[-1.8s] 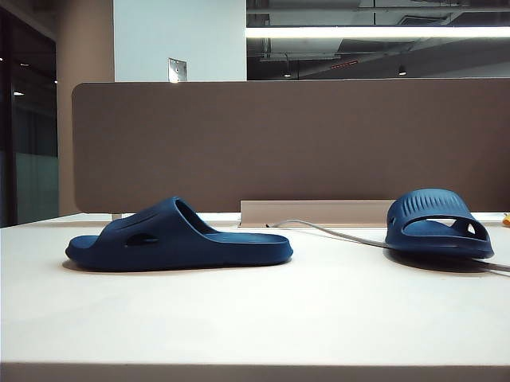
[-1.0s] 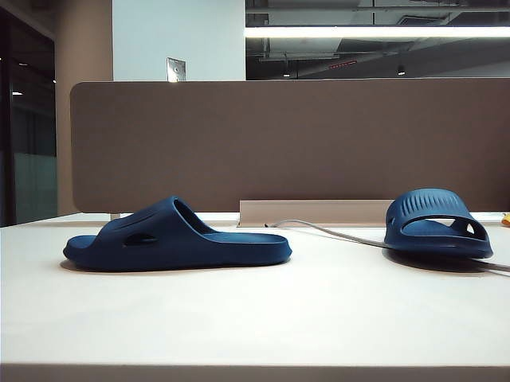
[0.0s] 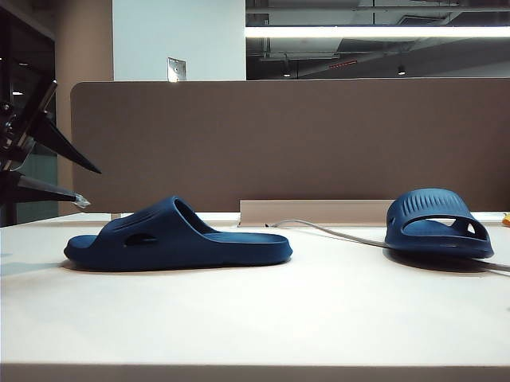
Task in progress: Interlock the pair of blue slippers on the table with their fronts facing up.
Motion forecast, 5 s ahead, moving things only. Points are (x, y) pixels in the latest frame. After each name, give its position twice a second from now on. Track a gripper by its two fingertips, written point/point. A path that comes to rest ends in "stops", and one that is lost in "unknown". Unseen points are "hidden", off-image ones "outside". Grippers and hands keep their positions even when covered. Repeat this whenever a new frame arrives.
blue slipper: (177, 240) (177, 240) (178, 239) (180, 231) (179, 202) (181, 160) stops
robot's left gripper: (86, 198)/(100, 173) (88, 223)/(108, 188) (115, 231)/(137, 199) (134, 232)/(135, 230) (136, 160)/(137, 158) (134, 122)/(134, 120) stops
robot's right gripper: outside outside outside outside outside outside (442, 105)/(453, 141) (415, 156)/(421, 189) (424, 171)/(434, 203) (424, 173)/(435, 204) (432, 184)/(444, 215)

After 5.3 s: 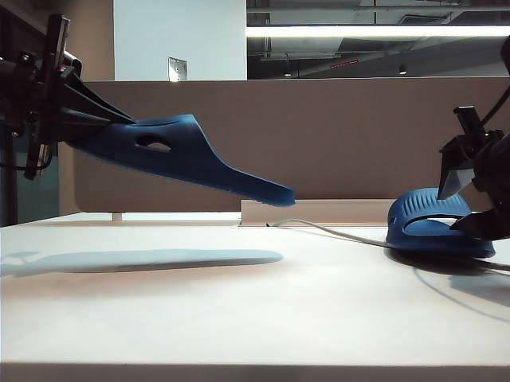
blue slipper: (179, 158) (179, 158) (179, 158) (180, 158) (161, 160) (147, 161) (159, 153) (163, 186) (177, 161) (177, 166) (185, 170)
blue slipper: (437, 225) (437, 225) (442, 223) (440, 222) (435, 185) (426, 146) (400, 102) (379, 91) (357, 119) (339, 141) (335, 148)
robot's left gripper: (133, 124)/(133, 123) (133, 124)/(133, 123) (133, 124)/(134, 122) (133, 123)/(134, 122) (122, 124)/(122, 123) (98, 132)/(98, 131) (100, 120)/(100, 119) (103, 163)/(103, 162) (104, 142)/(104, 140) (105, 146)/(104, 144) (115, 149)/(114, 147)
robot's right gripper: (432, 199)/(443, 230) (445, 196)/(456, 226) (448, 193)/(458, 221) (439, 211)/(441, 216) (423, 171)/(426, 175) (453, 101)/(455, 106) (458, 62)/(458, 68) (440, 51)/(439, 59) (425, 90)/(424, 98) (398, 114)/(397, 121) (397, 118)/(396, 126)

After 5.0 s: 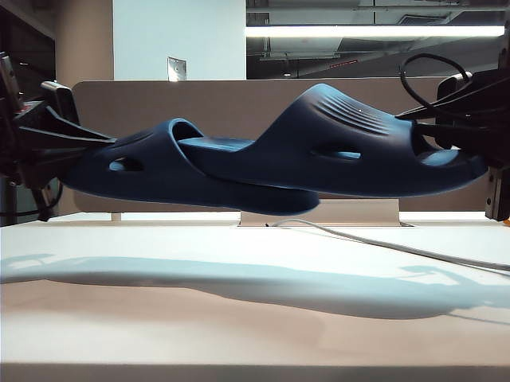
blue slipper: (185, 170) (196, 167) (222, 180) (230, 186) (230, 192) (231, 189) (224, 184) (210, 200) (204, 231) (207, 243) (204, 244)
blue slipper: (335, 148) (336, 148) (347, 158) (342, 160) (324, 162) (324, 164) (314, 157) (291, 182) (277, 204) (276, 207) (273, 206)
robot's left gripper: (113, 149)/(113, 148) (125, 141)/(125, 140) (152, 141)/(152, 139) (158, 142)/(157, 140) (163, 141)/(163, 139) (166, 140)/(165, 138) (147, 140)/(147, 139) (150, 156)/(150, 154) (157, 198)/(158, 196) (152, 233)/(171, 196) (132, 220)/(164, 182)
robot's right gripper: (397, 118)/(396, 126) (398, 121)/(397, 129) (396, 140)/(396, 147) (393, 142)/(393, 149) (362, 135)/(362, 142) (358, 118)/(357, 148) (379, 105)/(377, 145) (385, 91)/(390, 116) (368, 132)/(385, 146) (370, 114)/(387, 129) (369, 110)/(386, 125)

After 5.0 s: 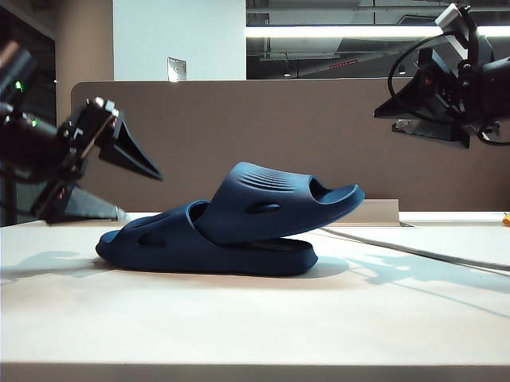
robot's left gripper: (130, 211)/(163, 176) outside outside outside outside outside outside outside outside outside outside
robot's right gripper: (369, 112)/(386, 127) (393, 28)/(411, 45) outside outside outside outside outside outside outside outside outside

